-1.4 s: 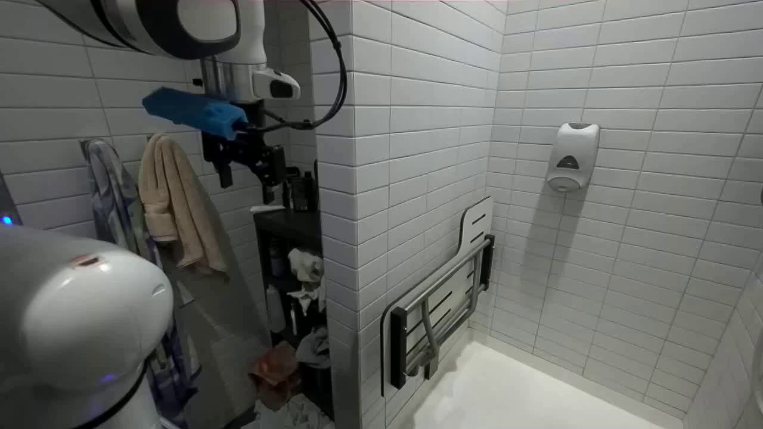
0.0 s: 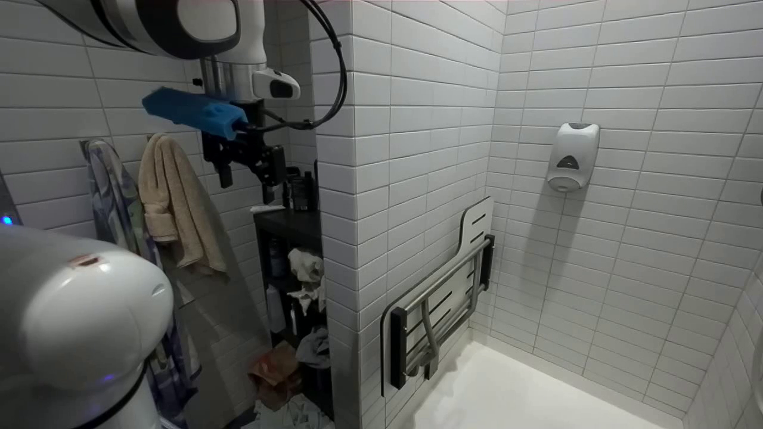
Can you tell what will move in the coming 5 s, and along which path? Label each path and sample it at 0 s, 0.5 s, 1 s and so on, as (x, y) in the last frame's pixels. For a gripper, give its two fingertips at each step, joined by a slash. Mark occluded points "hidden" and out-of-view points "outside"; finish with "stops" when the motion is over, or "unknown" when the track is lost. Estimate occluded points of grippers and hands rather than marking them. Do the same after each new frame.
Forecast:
gripper: (270, 200)/(231, 186) (270, 200)/(231, 186) (270, 200)/(231, 186) (270, 200)/(231, 186) (270, 200)/(231, 186) (270, 200)/(231, 186) (270, 200)/(231, 186) (264, 197)/(227, 183) (233, 183)/(198, 173) (225, 179)/(192, 174) (236, 190)/(204, 188)

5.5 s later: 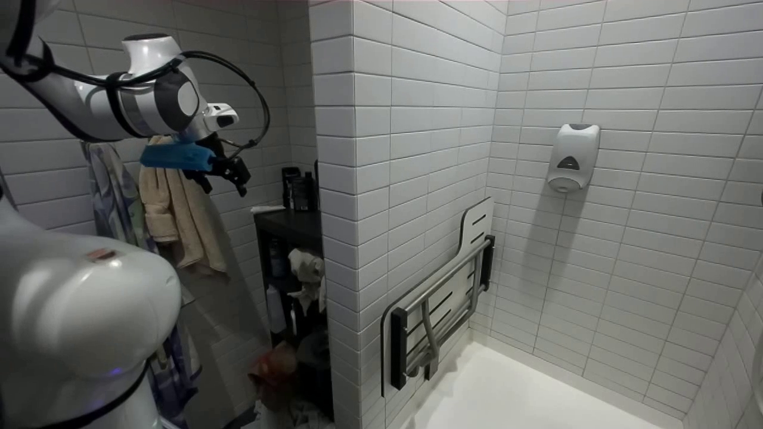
gripper: (244, 193)/(212, 191) (254, 195)/(223, 193) (263, 202)/(232, 202) (269, 188)/(239, 188) (272, 184)/(244, 184) (261, 188)/(234, 189) (262, 183)/(237, 184) (280, 178)/(258, 177) (284, 177)/(263, 176) (285, 181)/(264, 179) (297, 188)/(277, 185)

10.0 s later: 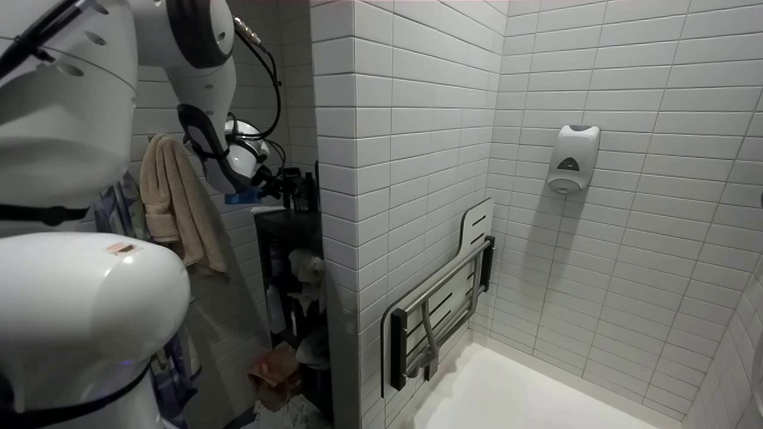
gripper: (299, 194)/(280, 195) (301, 197)/(284, 197) (301, 198)/(286, 199) (305, 199)/(290, 199) (313, 202)/(298, 200) (313, 206)/(297, 204) (307, 205)/(289, 204) (312, 206)/(295, 205) (318, 203)/(301, 202) (322, 201)/(306, 200) (324, 201)/(307, 200)

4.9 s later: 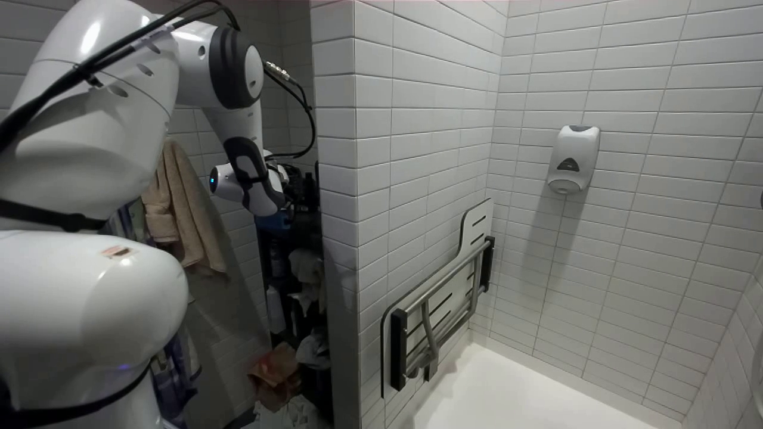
gripper: (323, 201)/(307, 200) (324, 201)/(310, 199) (324, 200)/(311, 199) (323, 200)/(317, 199) (320, 199)/(320, 199) (313, 190)/(313, 190) (312, 189)/(308, 189) (315, 195)/(304, 194) (321, 199)/(307, 197) stops

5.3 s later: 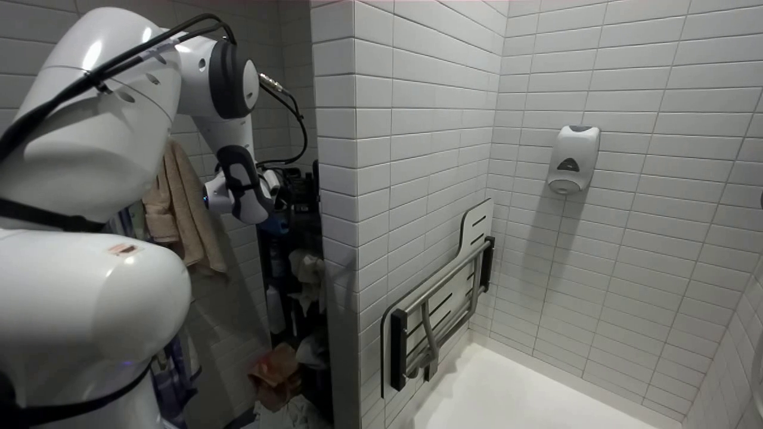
gripper: (323, 196)/(309, 194) (327, 192)/(314, 190) (330, 196)/(317, 194) (334, 197)/(322, 195) (334, 194)/(322, 192) (330, 193)/(325, 192) (331, 192)/(328, 192) (327, 193)/(324, 192) (321, 194)/(317, 193) (317, 195)/(313, 194) (308, 191)/(304, 191)

